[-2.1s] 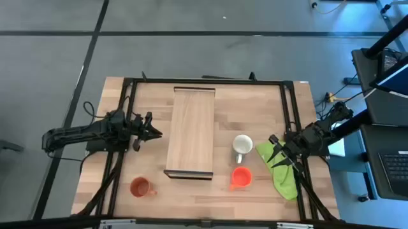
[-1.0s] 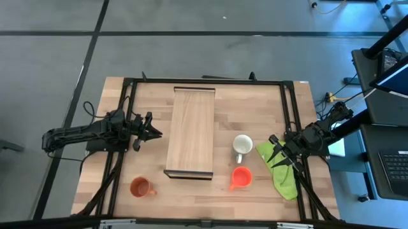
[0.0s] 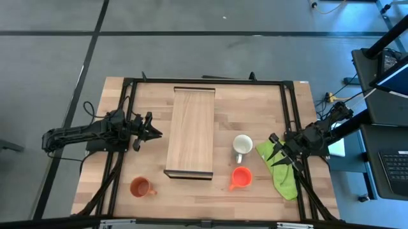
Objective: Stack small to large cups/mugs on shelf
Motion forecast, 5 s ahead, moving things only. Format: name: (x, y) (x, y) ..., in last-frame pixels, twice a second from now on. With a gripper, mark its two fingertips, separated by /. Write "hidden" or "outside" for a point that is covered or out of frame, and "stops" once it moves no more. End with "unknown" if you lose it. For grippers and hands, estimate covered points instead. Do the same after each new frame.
robot's right gripper: (271, 166)/(267, 161) (312, 137)/(307, 130) (323, 120)/(319, 113) (316, 101)/(314, 94) (292, 100)/(293, 93) (293, 123)/(293, 120) (291, 122)/(291, 119) (275, 138)/(278, 134) (254, 134)/(258, 127) (242, 134)/(247, 127) (243, 140)/(246, 133)

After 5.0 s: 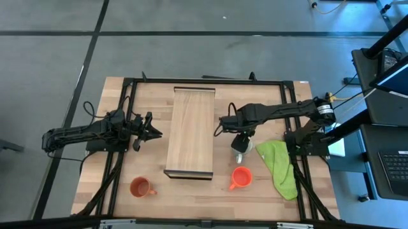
robot's right gripper: (243, 140)/(246, 133) (242, 139)/(246, 132) (242, 140)/(245, 133) (247, 139)/(250, 132) (244, 141)/(247, 135) (245, 139)/(247, 135) (245, 134)/(245, 132) (245, 135)/(244, 133) (233, 133)/(231, 130) (243, 126)/(246, 118) (246, 138)/(251, 131)

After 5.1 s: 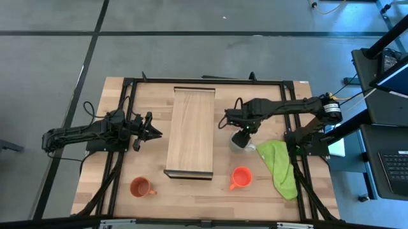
pale green mug with white interior: (240, 142) (240, 142) (240, 139) (241, 136) (241, 136) (242, 135) (244, 133) (241, 131) (222, 124) (212, 116) (205, 116)
robot's right gripper: (243, 139)/(249, 133) (242, 136)/(246, 131) (244, 130)/(244, 130) (243, 128)/(244, 127) (239, 129)/(242, 124) (244, 131)/(245, 128) (242, 129)/(243, 128) (244, 124)/(244, 123) (222, 118)/(222, 116) (215, 111)/(216, 110) (208, 109)/(209, 108)

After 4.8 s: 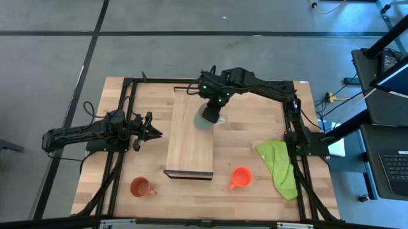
robot's right gripper: (209, 110)/(210, 108) (208, 109)/(209, 107) (207, 109)/(208, 107) (206, 109)/(208, 107) (201, 108)/(202, 103) (199, 106)/(201, 102) (220, 102)/(222, 97) (226, 111)/(227, 111) (219, 122)/(219, 122) (214, 123)/(214, 123) (212, 120)/(212, 120)

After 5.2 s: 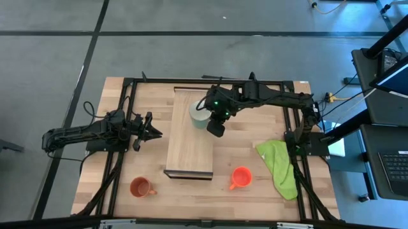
pale green mug with white interior: (201, 114) (198, 112) (196, 110) stops
robot's right gripper: (210, 119)/(210, 119) (206, 119)/(206, 119) (205, 111)/(205, 111) (203, 116)/(203, 116) (199, 124)/(199, 124) (186, 131)/(186, 128) (190, 113)/(191, 111) (221, 94)/(224, 86) (214, 90)/(214, 90) (210, 99)/(210, 99) (208, 102)/(208, 102)

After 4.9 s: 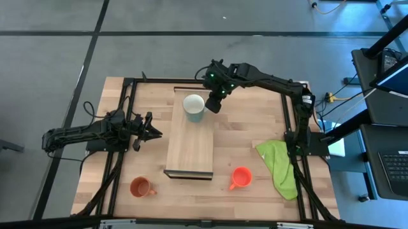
robot's right gripper: (208, 101)/(208, 101) (207, 107)/(207, 107) (211, 97)/(211, 96) (206, 106)/(207, 103) (180, 131)/(180, 131) (181, 127)/(181, 127) (171, 127)/(171, 127) (173, 129)/(173, 129) (178, 125)/(178, 125) (177, 118)/(177, 118) (176, 114)/(176, 114)

